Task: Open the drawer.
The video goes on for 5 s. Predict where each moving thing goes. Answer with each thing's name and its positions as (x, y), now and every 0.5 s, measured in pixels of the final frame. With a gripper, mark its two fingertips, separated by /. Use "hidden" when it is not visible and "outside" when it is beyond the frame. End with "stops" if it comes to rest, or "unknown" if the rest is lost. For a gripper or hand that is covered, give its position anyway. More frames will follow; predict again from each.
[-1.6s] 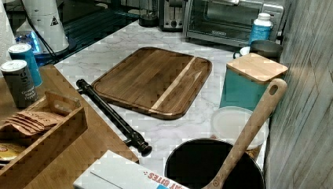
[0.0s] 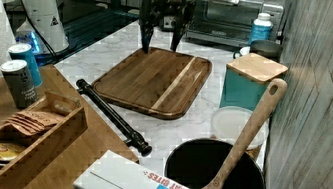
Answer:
wooden drawer with black handle: (72, 132) (72, 132) (72, 132) (72, 132) (72, 132) (72, 132) (72, 132) (72, 131) (73, 131) (81, 127) (93, 122)
black robot gripper: (146, 53)/(173, 51) (121, 69)/(155, 66) (95, 85)/(137, 81) (90, 96)/(133, 91) (97, 105)/(138, 99) (100, 112)/(139, 107) (100, 118)/(137, 116) (101, 119)/(137, 117) (102, 120)/(137, 117) (110, 118)/(145, 116) (123, 113)/(156, 112)

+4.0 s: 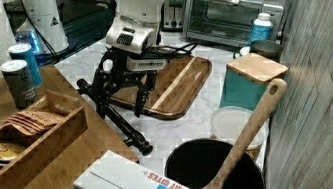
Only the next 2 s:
wooden drawer with black handle: (73, 131) (81, 127) (93, 122) (113, 113) (132, 105)
black robot gripper: (102, 120)/(137, 117) (110, 118)/(145, 116) (123, 113)/(156, 112) (143, 103)/(172, 106) (163, 92)/(189, 99)

